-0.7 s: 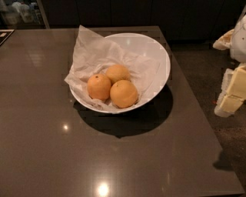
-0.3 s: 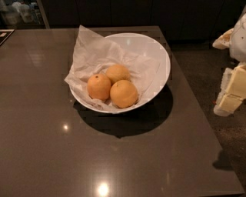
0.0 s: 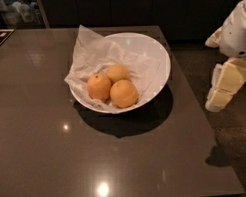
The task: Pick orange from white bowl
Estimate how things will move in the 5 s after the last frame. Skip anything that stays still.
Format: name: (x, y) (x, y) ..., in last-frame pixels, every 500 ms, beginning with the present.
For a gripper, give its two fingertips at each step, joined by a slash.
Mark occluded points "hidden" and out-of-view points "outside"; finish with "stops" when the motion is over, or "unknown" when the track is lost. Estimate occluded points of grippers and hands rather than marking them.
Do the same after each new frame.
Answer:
robot gripper: (213, 110)/(215, 82) (210, 110)/(211, 82) (185, 104)/(187, 76) (161, 97)/(164, 70) (152, 98)/(155, 71) (140, 100)/(144, 74) (134, 102)/(138, 76) (130, 104)/(134, 79) (126, 105)/(130, 81) (126, 106)/(129, 82) (123, 107)/(127, 82)

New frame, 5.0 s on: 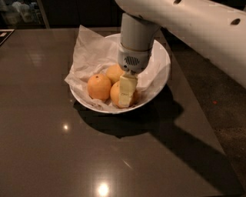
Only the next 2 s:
orange: (124, 94) (124, 94) (125, 94) (126, 92) (130, 86)
robot gripper: (123, 107)/(127, 82) (123, 106)/(126, 85) (123, 106)/(126, 85) (125, 105)/(128, 84) (131, 101)/(134, 78)

